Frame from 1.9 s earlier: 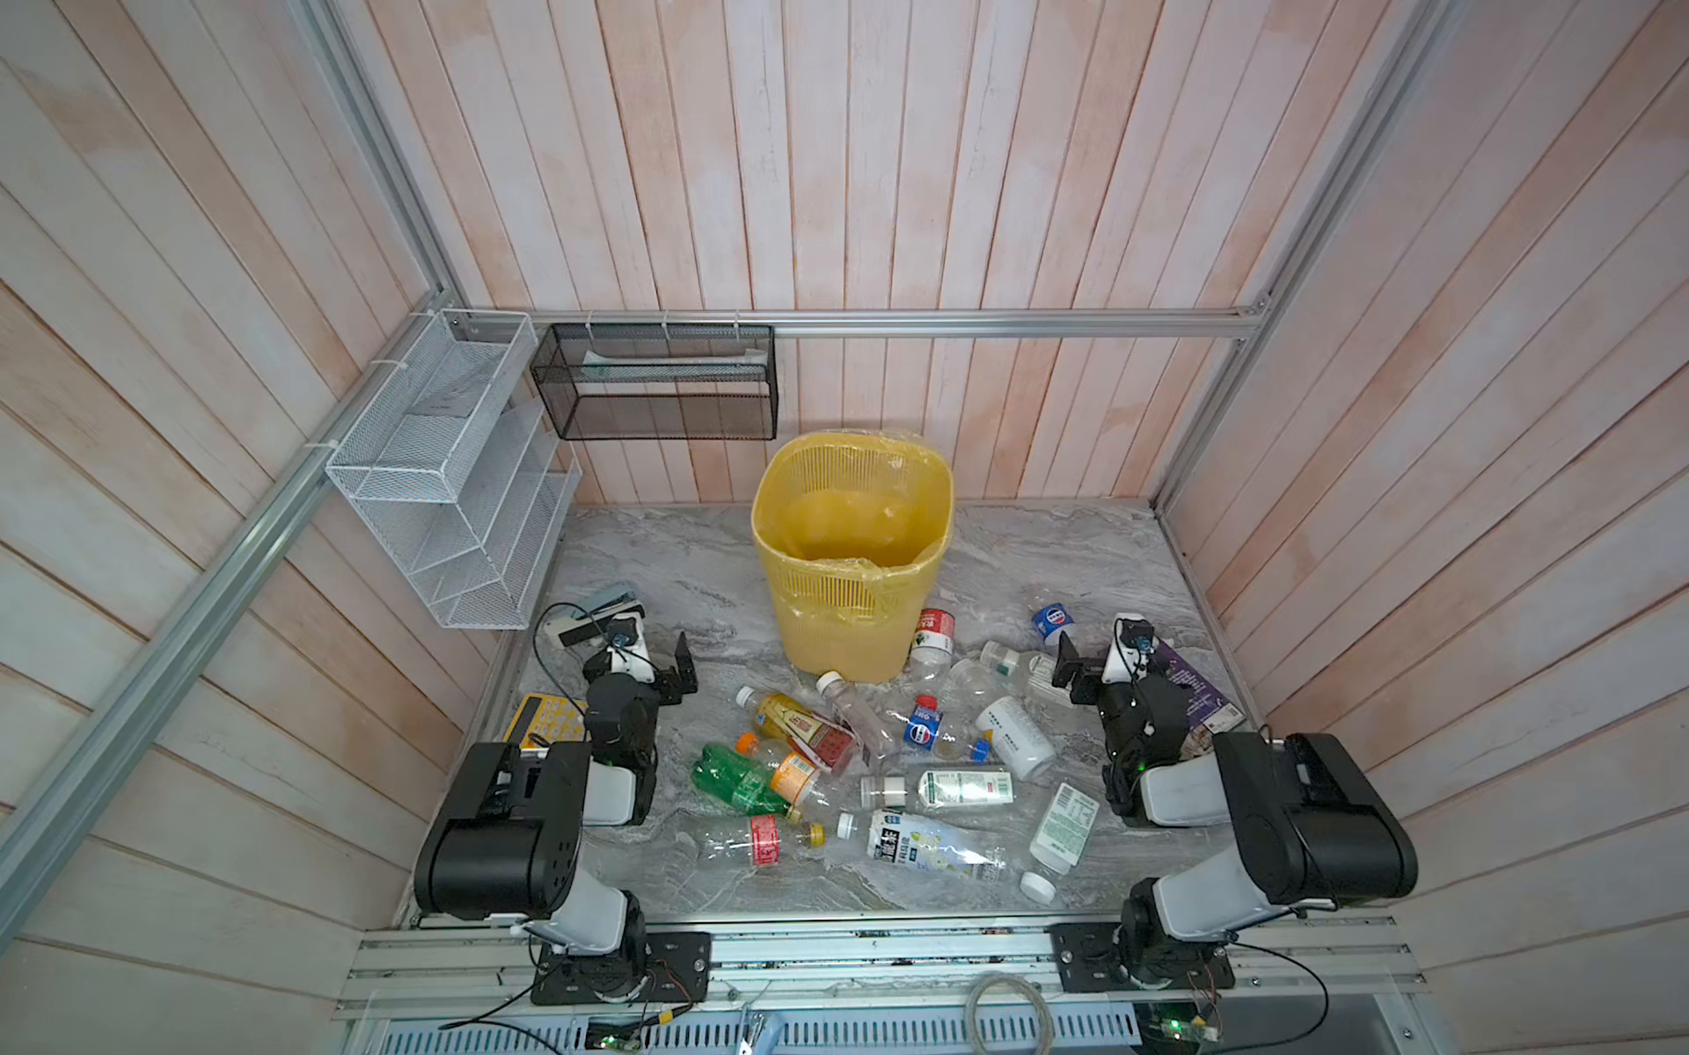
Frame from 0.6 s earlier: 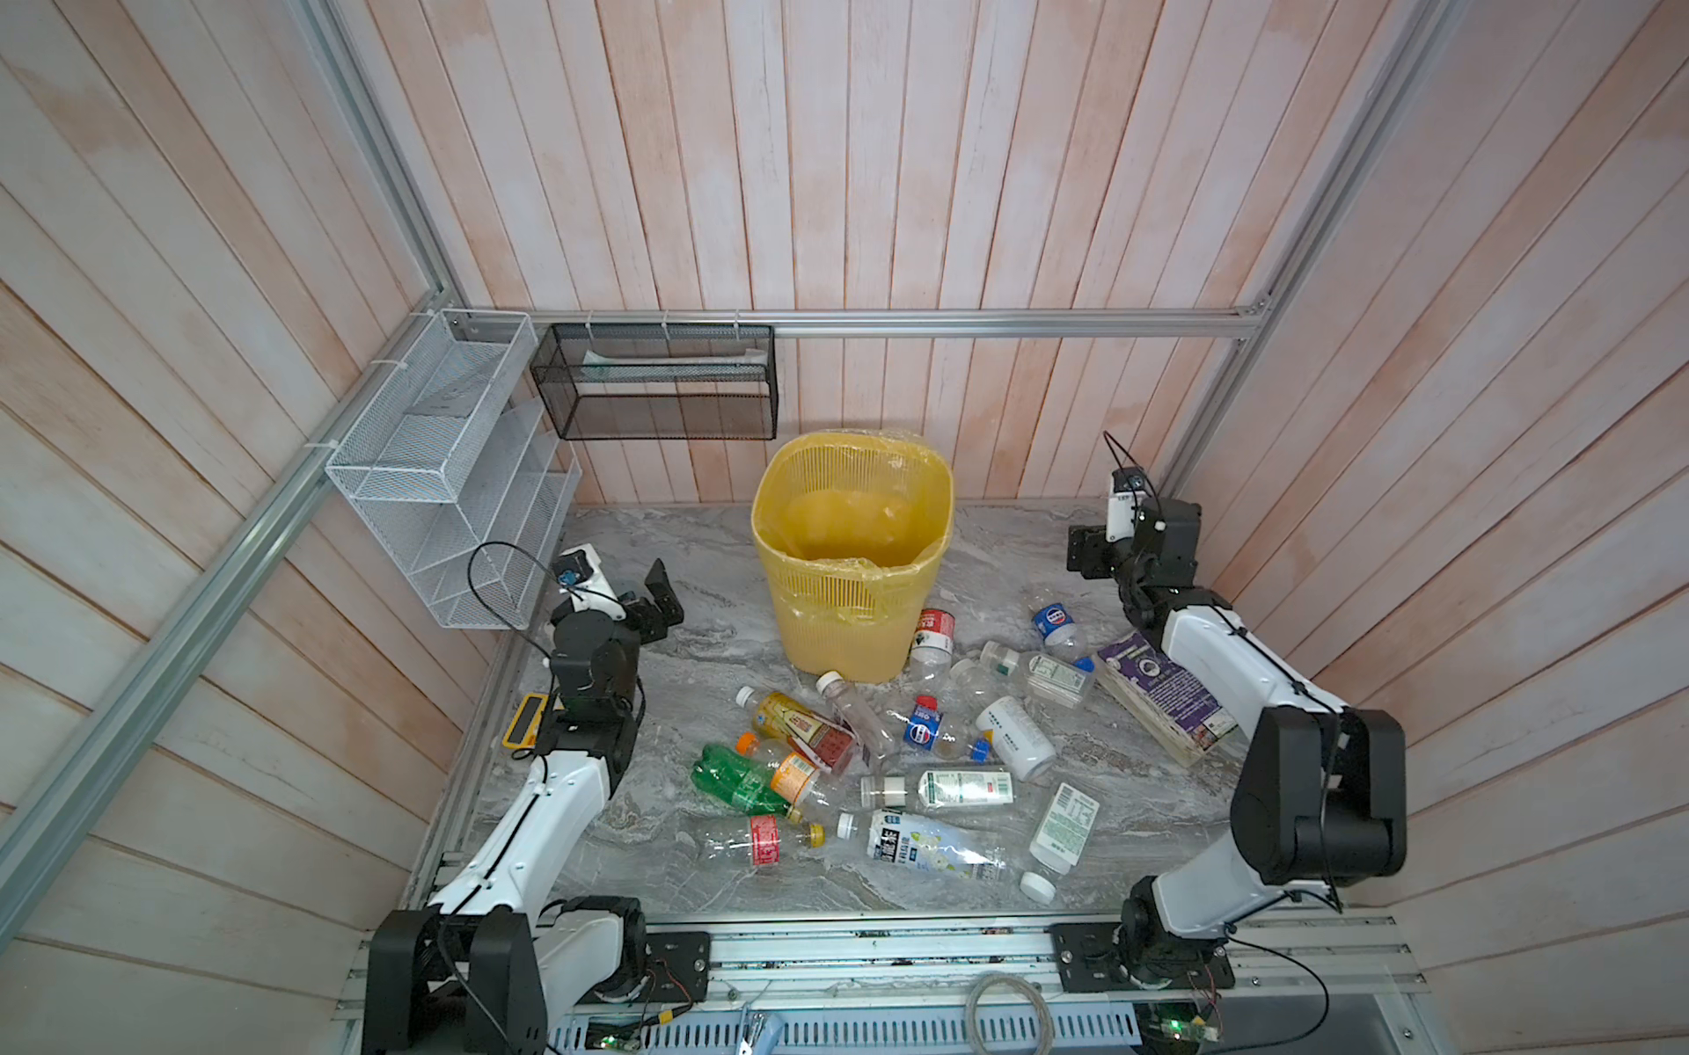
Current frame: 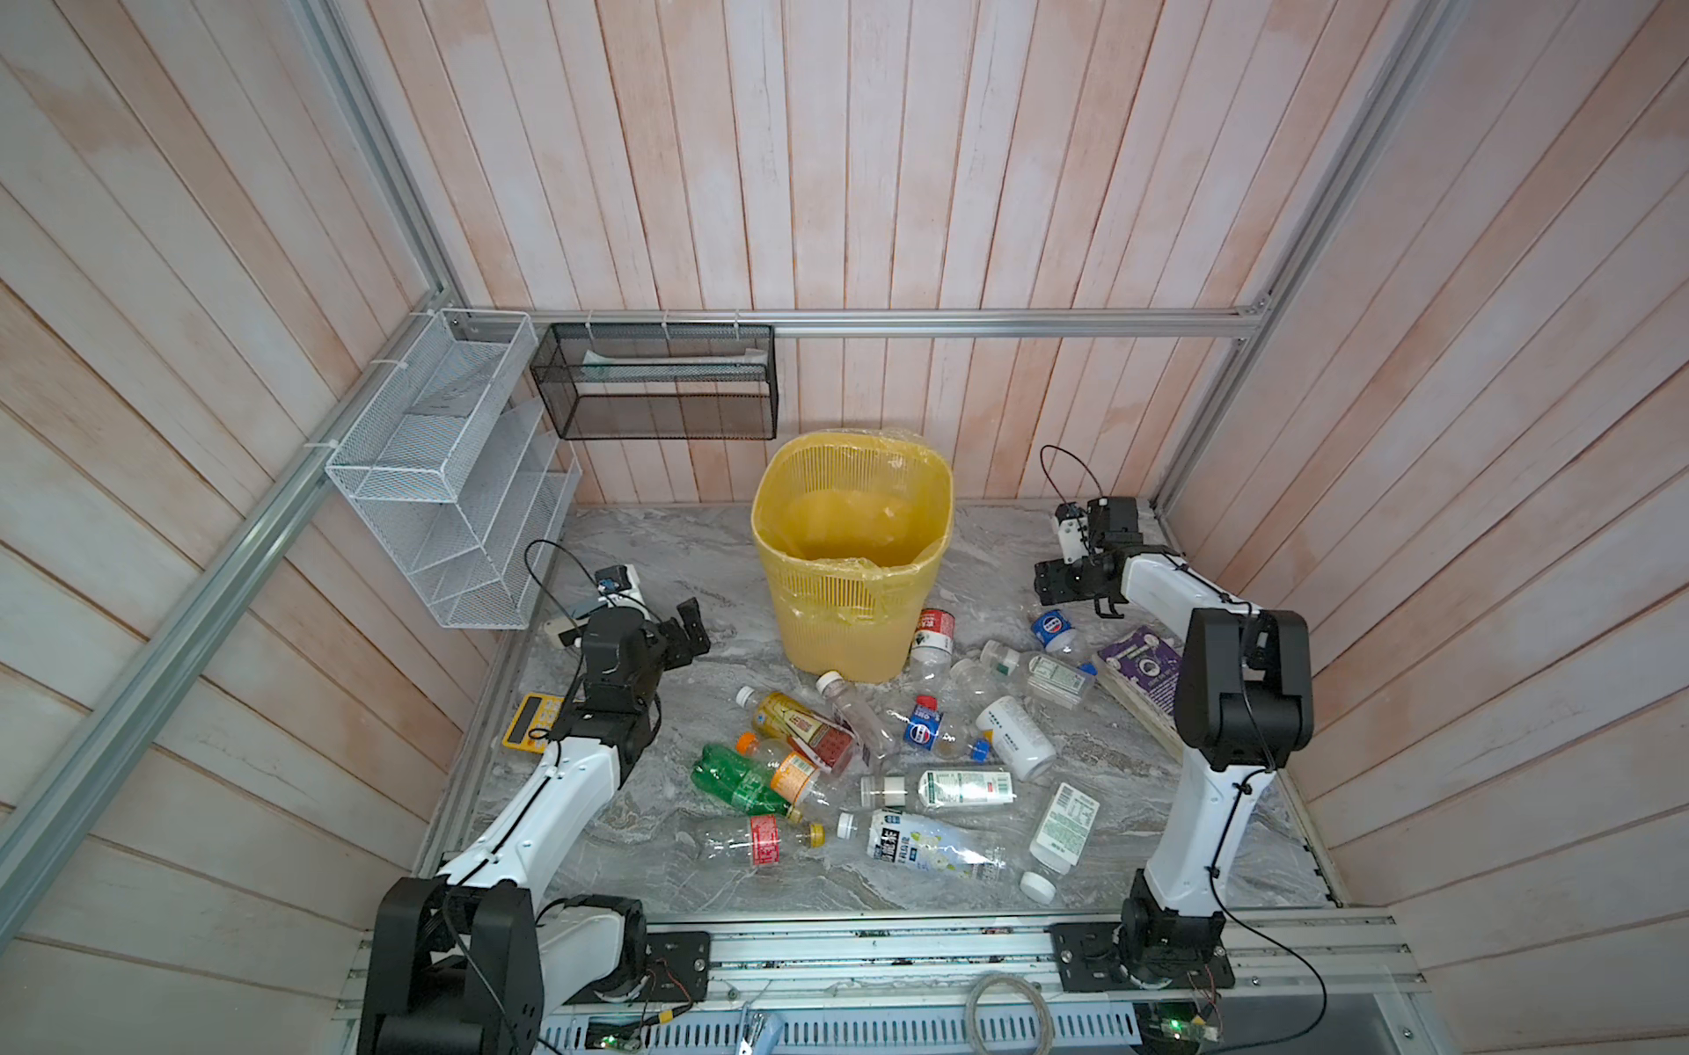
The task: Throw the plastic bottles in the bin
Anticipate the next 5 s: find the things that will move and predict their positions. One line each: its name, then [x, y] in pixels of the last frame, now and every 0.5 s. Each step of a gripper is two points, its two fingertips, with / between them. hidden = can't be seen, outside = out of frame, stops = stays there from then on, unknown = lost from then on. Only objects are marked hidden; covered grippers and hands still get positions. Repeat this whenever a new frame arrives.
small blue-label water bottle: [1058, 633] [1066, 654] [1066, 654] [1066, 657] [1061, 652] [1115, 550] [986, 469] [836, 538] stops
right gripper: [1035, 575]/[1077, 572] [1029, 586]/[1072, 580] [1042, 601]/[1085, 593] [1040, 638]/[1082, 628] [1040, 641]/[1075, 630] [1094, 537]/[1136, 544] [961, 449]/[1011, 460] [907, 431]/[977, 425] [994, 553]/[1051, 558] [946, 618]/[982, 606] [918, 627]/[957, 626]

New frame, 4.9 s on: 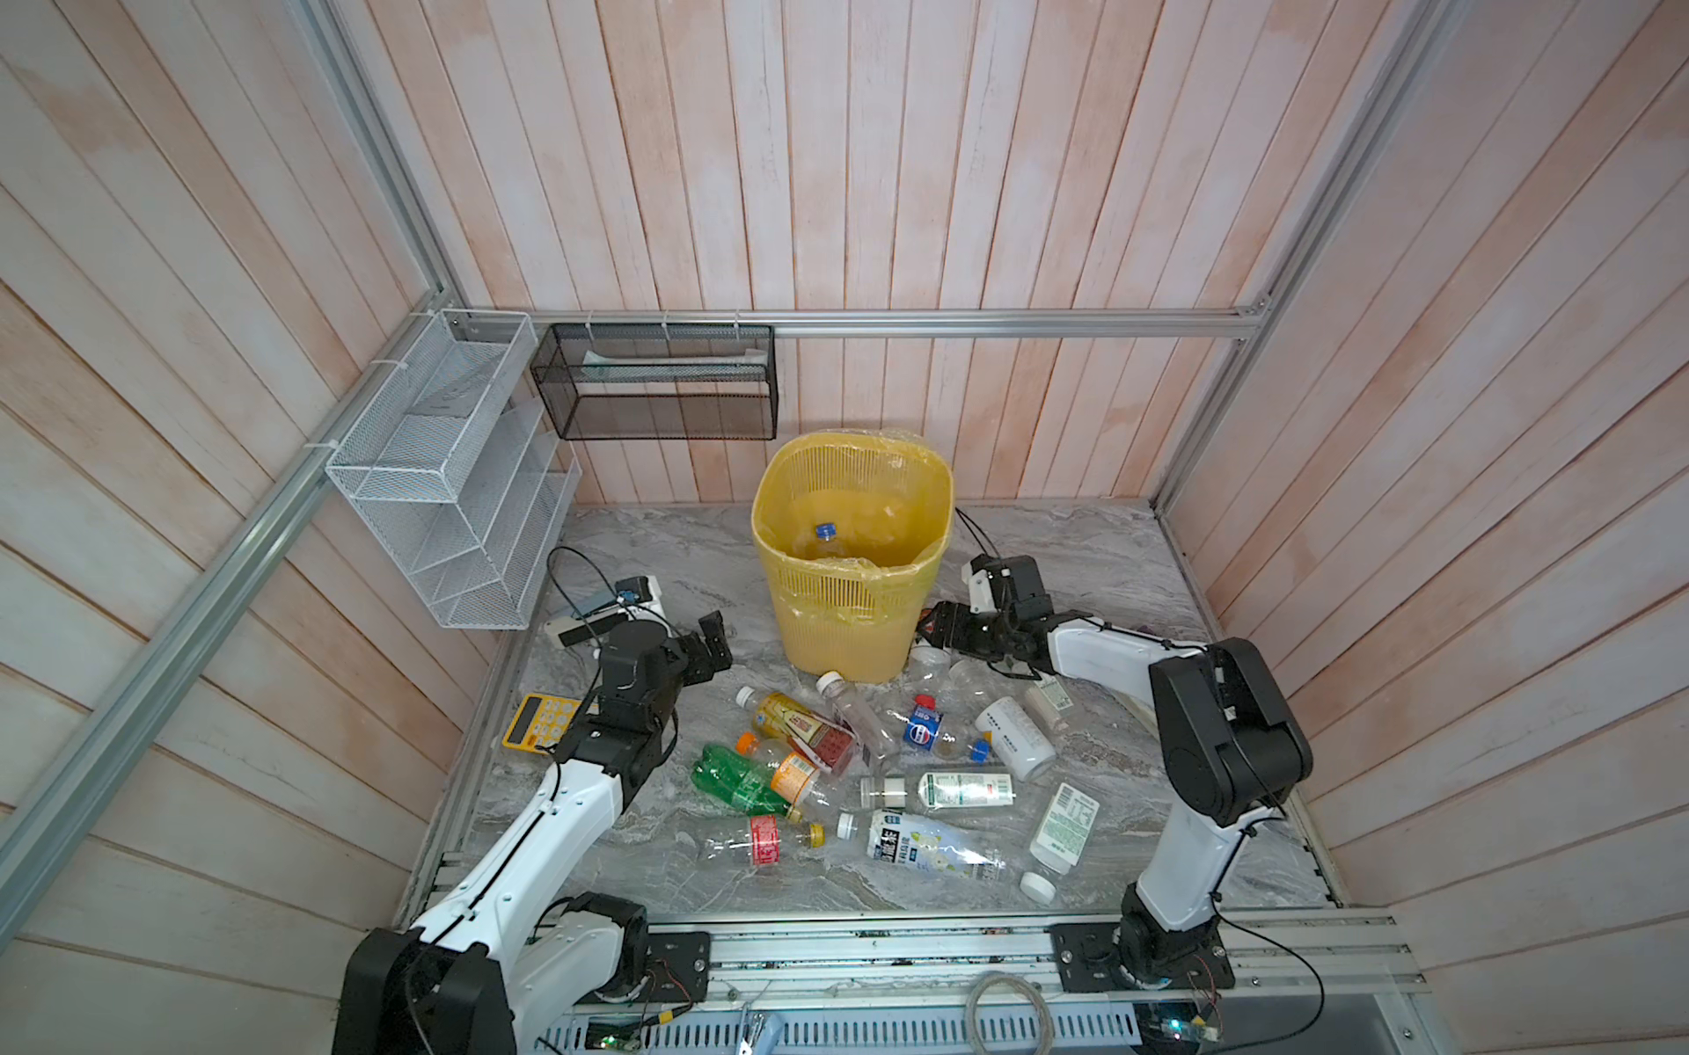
red-label bottle with red cap: [932, 649] [932, 644] [1038, 540] hidden hidden hidden hidden hidden hidden hidden hidden
large clear bottle with white and blue label: [924, 844] [924, 844] [924, 844] [924, 844] [924, 844] [924, 844] [924, 844] [924, 844] [924, 844] [924, 842] [887, 758]
left gripper: [657, 612]/[721, 612] [652, 617]/[715, 615] [649, 620]/[713, 617] [649, 623]/[714, 620] [658, 630]/[725, 628] [738, 704]/[805, 710] [842, 767]/[895, 810] [906, 795]/[935, 862] [921, 814]/[929, 877] [923, 818]/[924, 871] [866, 735]/[900, 786]
right gripper: [918, 628]/[958, 625] [916, 625]/[953, 628] [1027, 514]/[1072, 529] [981, 472]/[1040, 481] [948, 457]/[1020, 460] [1027, 575]/[1094, 584] [1052, 631]/[1113, 642] [1056, 633]/[1117, 644] stops

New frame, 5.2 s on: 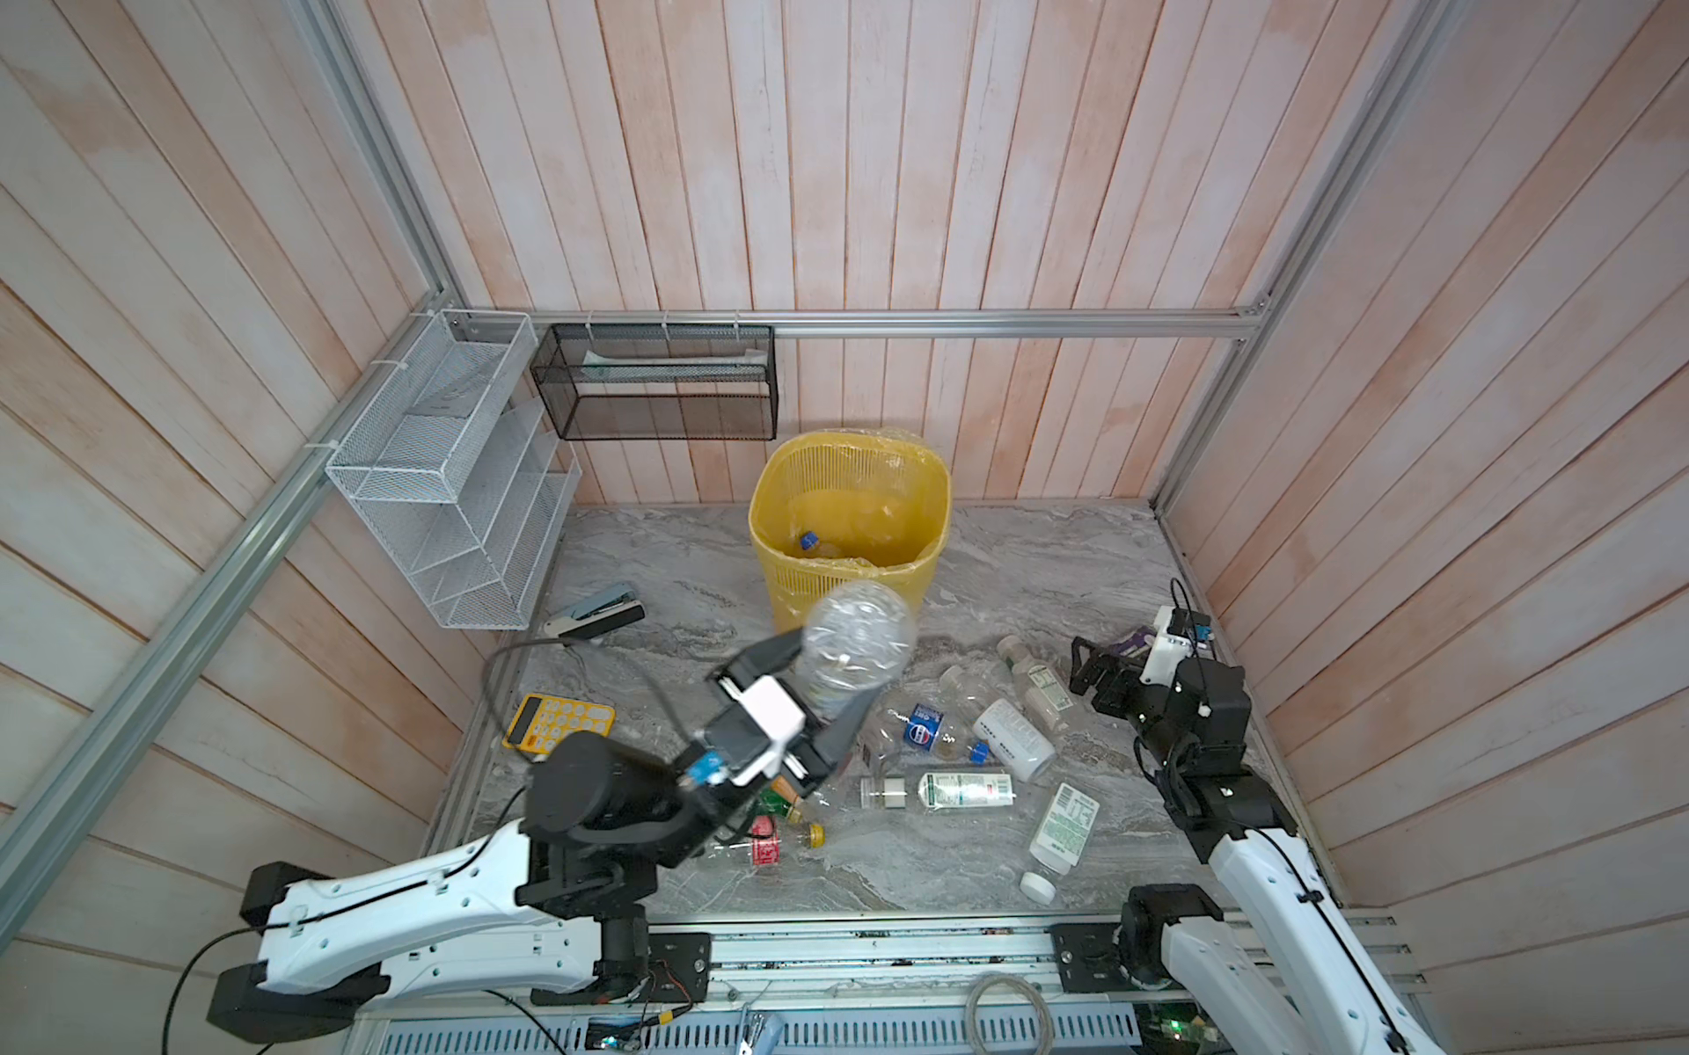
large clear bottle with white and blue label: [844, 665] [831, 422] [884, 551] [884, 551] [884, 551] [884, 551] [884, 551] hidden hidden hidden [879, 559]
clear bottle with green and white label: [940, 789] [940, 789] [940, 789] [940, 789] hidden hidden hidden hidden [884, 546] hidden [821, 538]
left gripper: [797, 638]/[874, 694] [805, 422]/[884, 422] [794, 435]/[881, 451] [931, 651]/[982, 722] [956, 753]/[979, 825] [961, 768]/[971, 822] [946, 747]/[960, 794] [861, 631]/[919, 690] [853, 501]/[928, 553] [884, 498]/[965, 552] [889, 591]/[975, 658]

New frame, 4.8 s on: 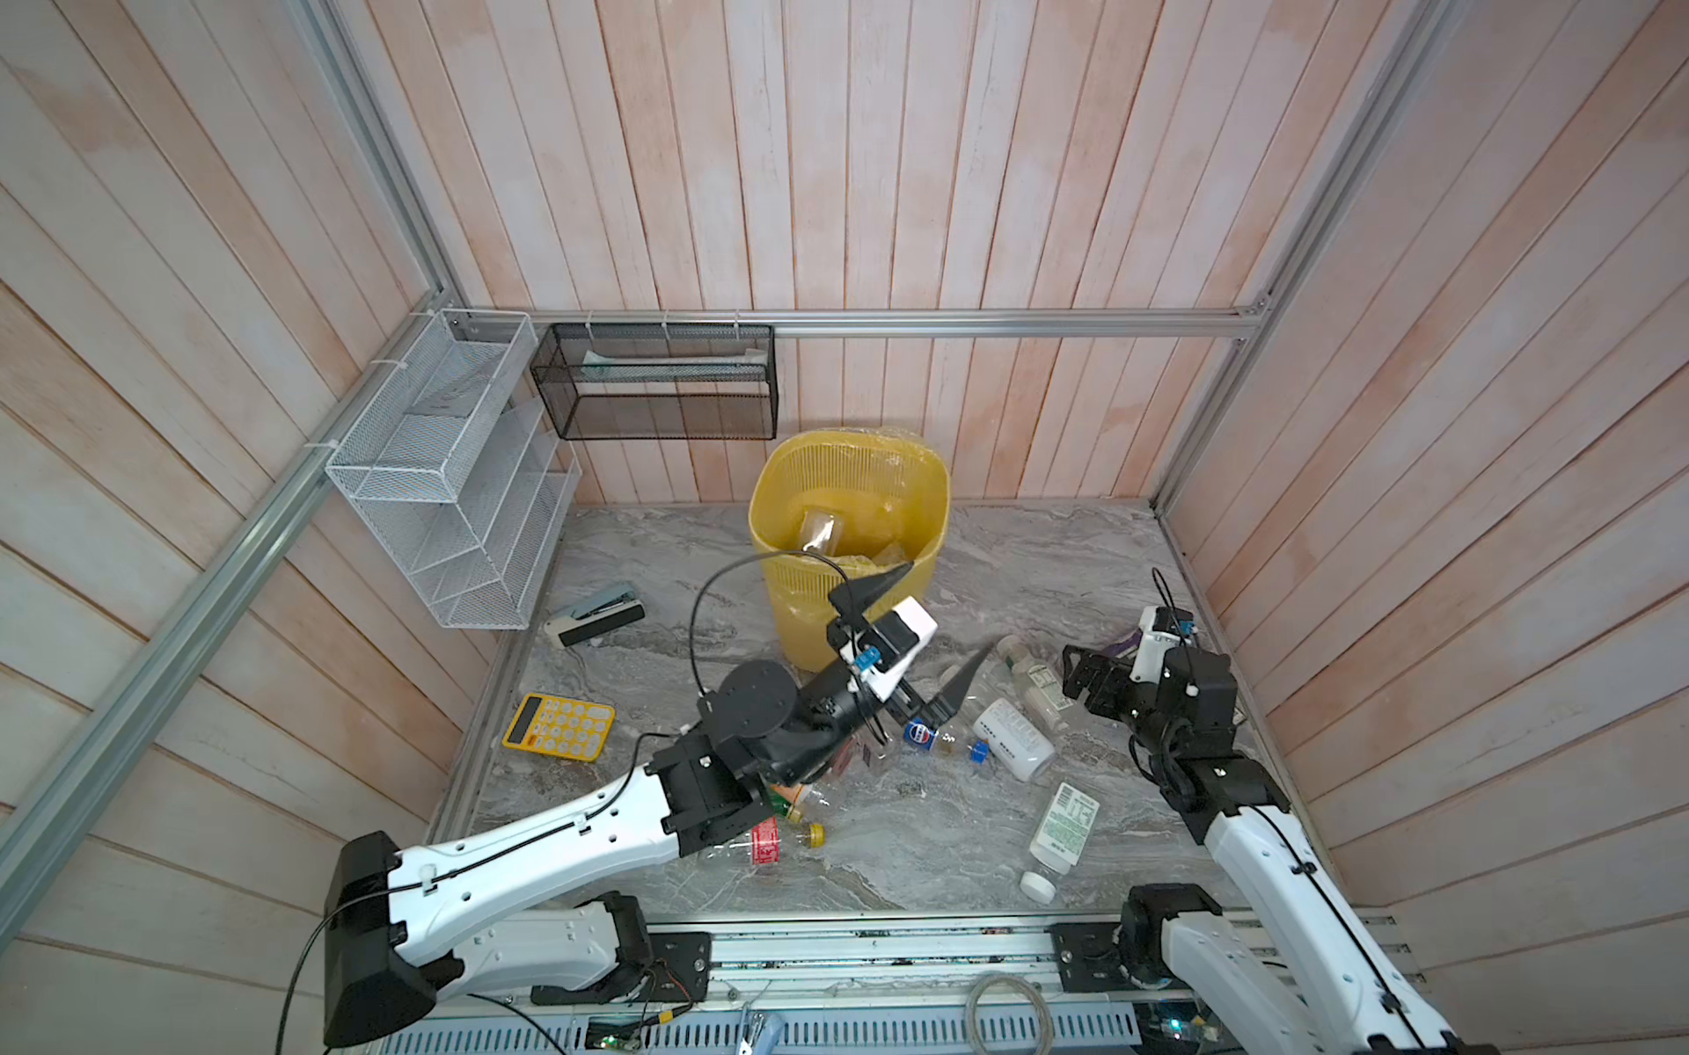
clear bottle with green neck band: [1037, 683] [1037, 683] [1037, 683] [1042, 680] [1102, 558] [1022, 505] [848, 546] [844, 562] stops
clear bottle with wide white label: [998, 723] [998, 723] [998, 723] [998, 723] [998, 723] [998, 723] [998, 723] [998, 723] [998, 723] [999, 719] [1056, 664]
left gripper: [911, 564]/[1000, 638] [858, 630]/[937, 688] [826, 636]/[905, 686] [792, 638]/[874, 683] [719, 650]/[798, 665] [688, 662]/[764, 661] [713, 671]/[786, 675] [724, 677]/[798, 684] stops
right gripper: [1066, 646]/[1124, 657] [1035, 654]/[1077, 662] [1016, 667]/[1061, 659] [1024, 678]/[1064, 675] [1077, 564]/[1133, 576] [1024, 495]/[1092, 506] [934, 548]/[999, 550] [990, 694]/[1041, 690] [983, 725]/[1032, 712] [980, 727]/[1025, 715] [1030, 670]/[1083, 675]

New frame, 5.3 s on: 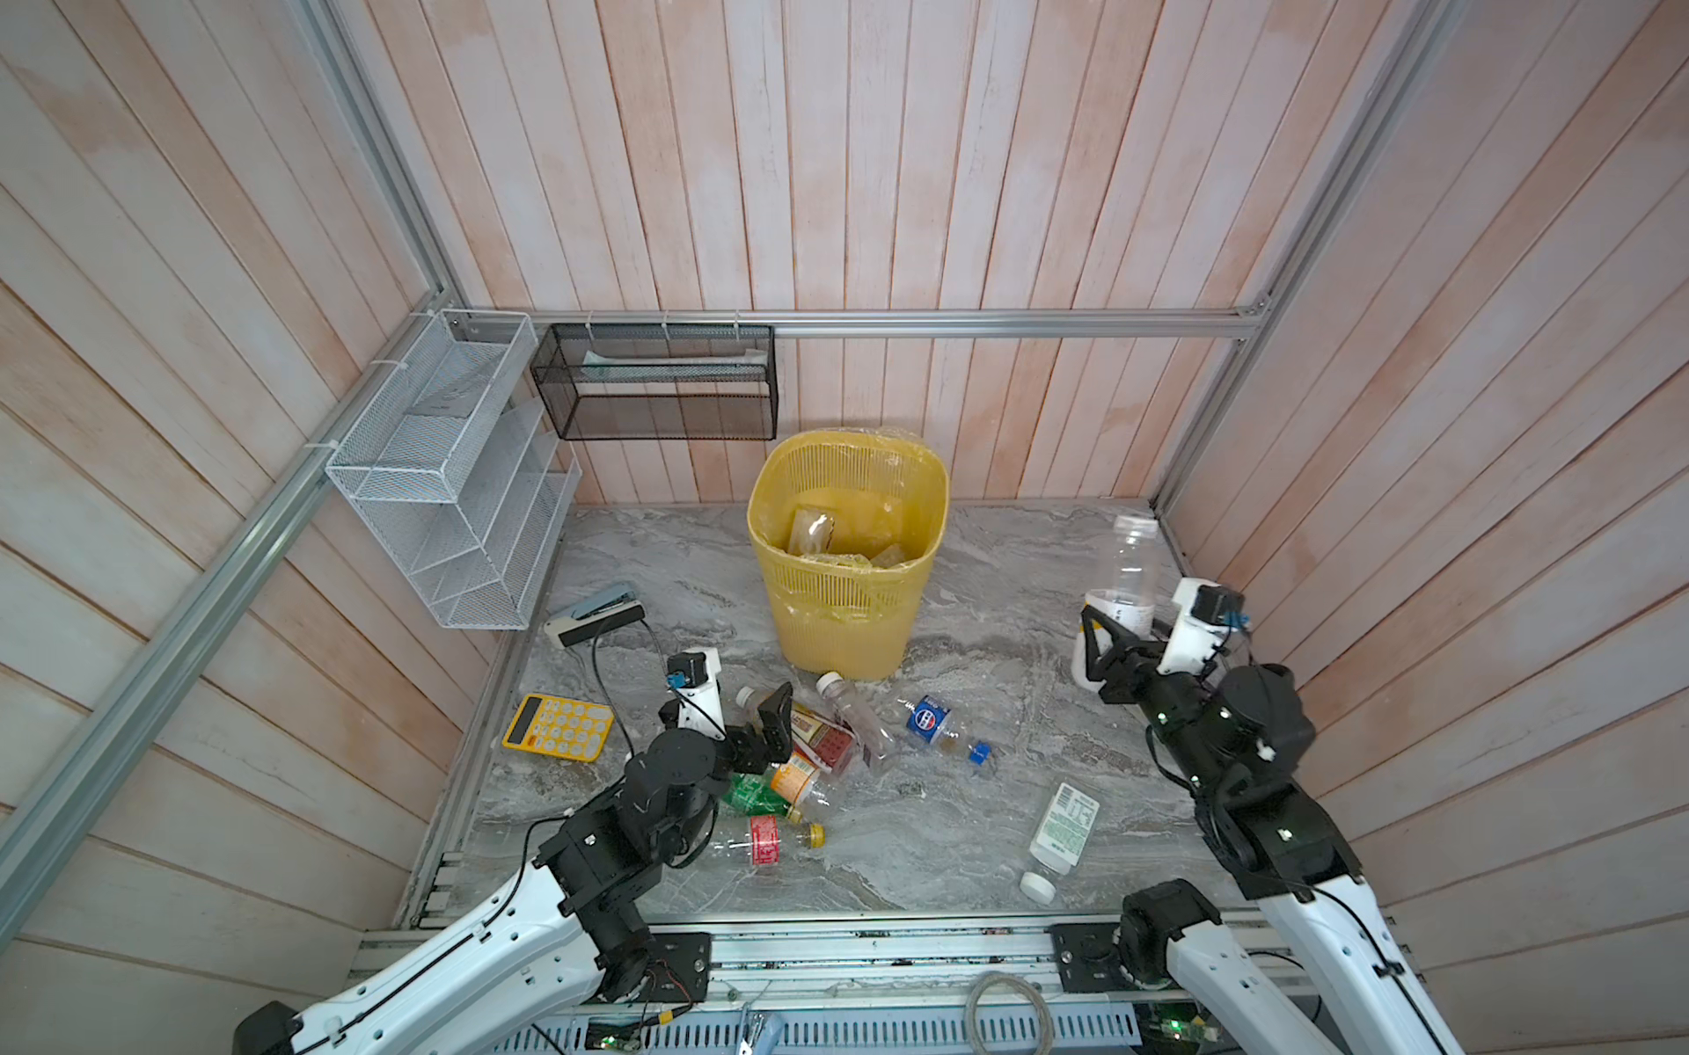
clear bottle with wide white label: [1119, 607] [903, 547] [821, 532] [855, 557] stops
clear bottle with grape label: [858, 717] [858, 717] [858, 717] [858, 717] [858, 717] [858, 717] [906, 696] [1108, 604] [943, 483] [855, 510] [844, 522]
left gripper: [718, 678]/[789, 683] [721, 680]/[793, 685] [718, 681]/[790, 687] [710, 683]/[781, 688] [702, 689]/[771, 695] [697, 694]/[765, 699] [693, 693]/[762, 697] [676, 688]/[744, 686] [690, 688]/[758, 690] stops
right gripper: [1085, 609]/[1151, 630] [955, 519]/[1025, 521] [908, 532]/[974, 525] [932, 633]/[990, 630] [873, 718]/[919, 703] [855, 744]/[897, 723] [899, 727]/[939, 715] [1087, 656]/[1142, 675] [933, 529]/[987, 528] [961, 521]/[1037, 520] [1023, 680]/[1080, 685]

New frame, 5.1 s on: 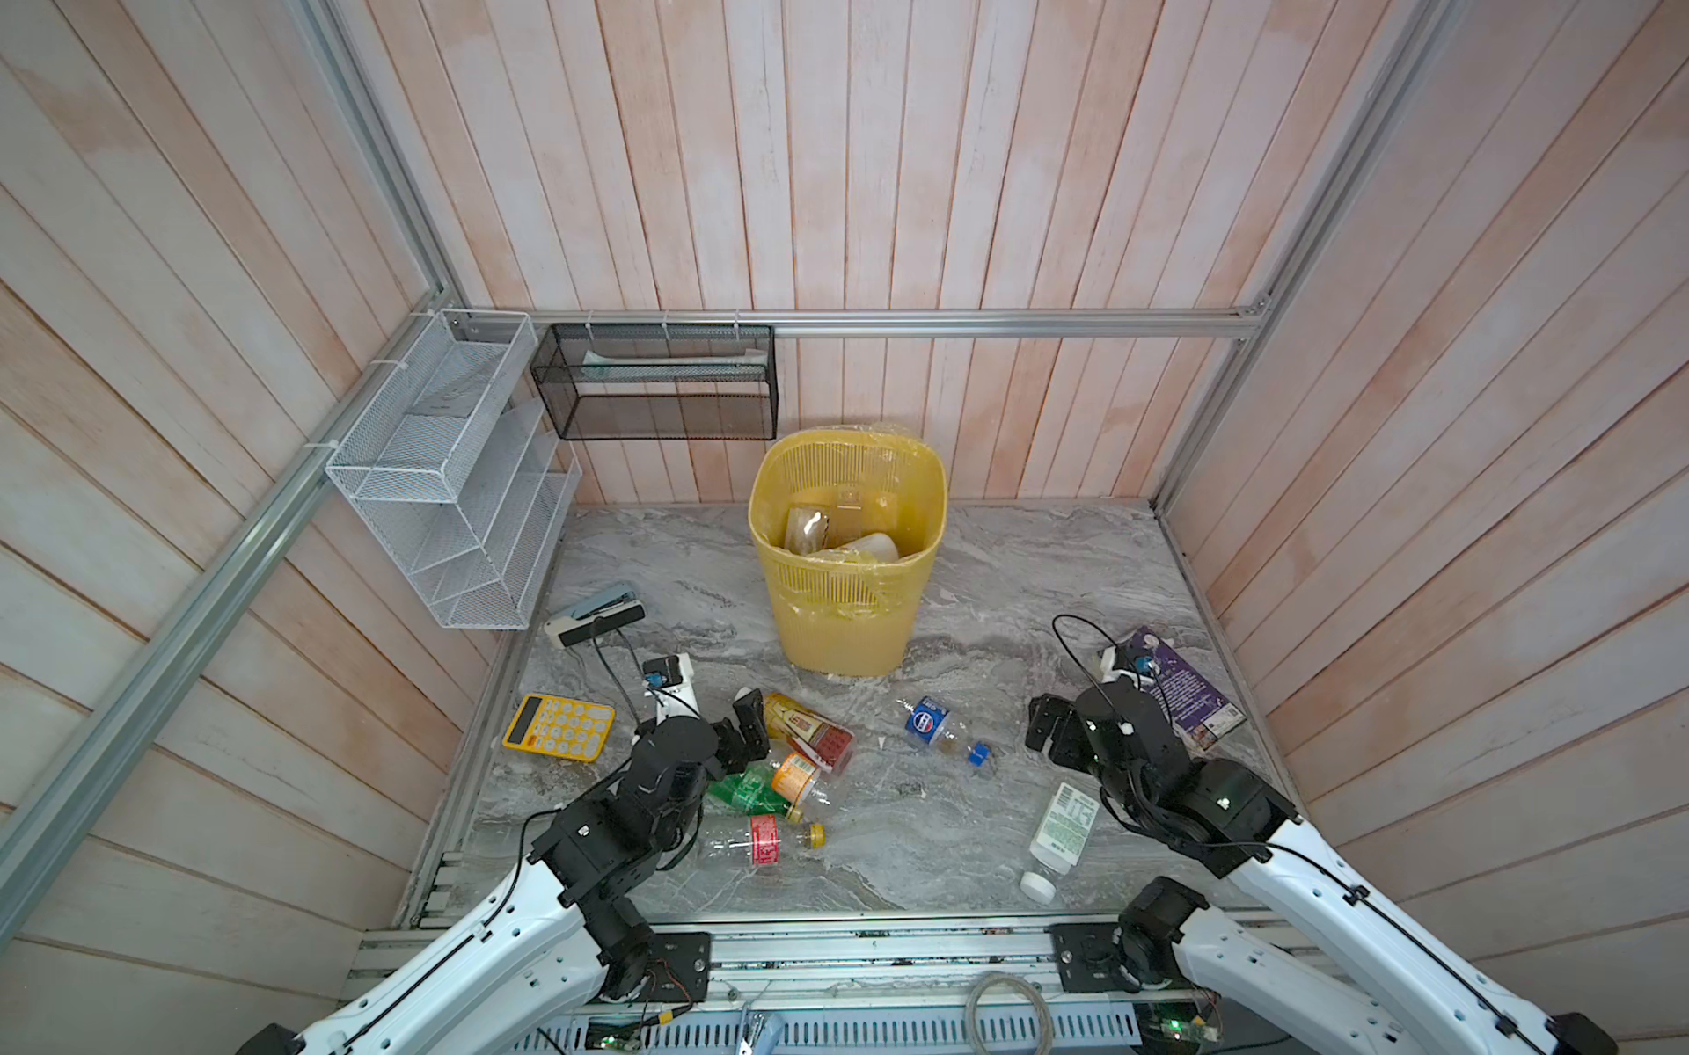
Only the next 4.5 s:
square bottle with pale green label: [1058, 839] [1058, 839] [1056, 846] [1042, 826] [1064, 702] [1061, 501] [802, 512] stops
left gripper: [691, 686]/[760, 688] [691, 688]/[760, 691] [697, 688]/[763, 693] [702, 686]/[768, 691] [694, 678]/[763, 678] [697, 670]/[768, 670] [694, 667]/[765, 667] [699, 682]/[765, 685] [724, 712]/[788, 721] [762, 705]/[828, 742]
right gripper: [1032, 704]/[1085, 709] [1040, 804]/[1090, 815] [1033, 812]/[1085, 825] [1019, 789]/[1069, 802] [1040, 659]/[1093, 675] [1045, 462]/[1108, 488] [889, 427]/[963, 427] [951, 566]/[1015, 568] [984, 635]/[1043, 641] [1000, 656]/[1056, 663]

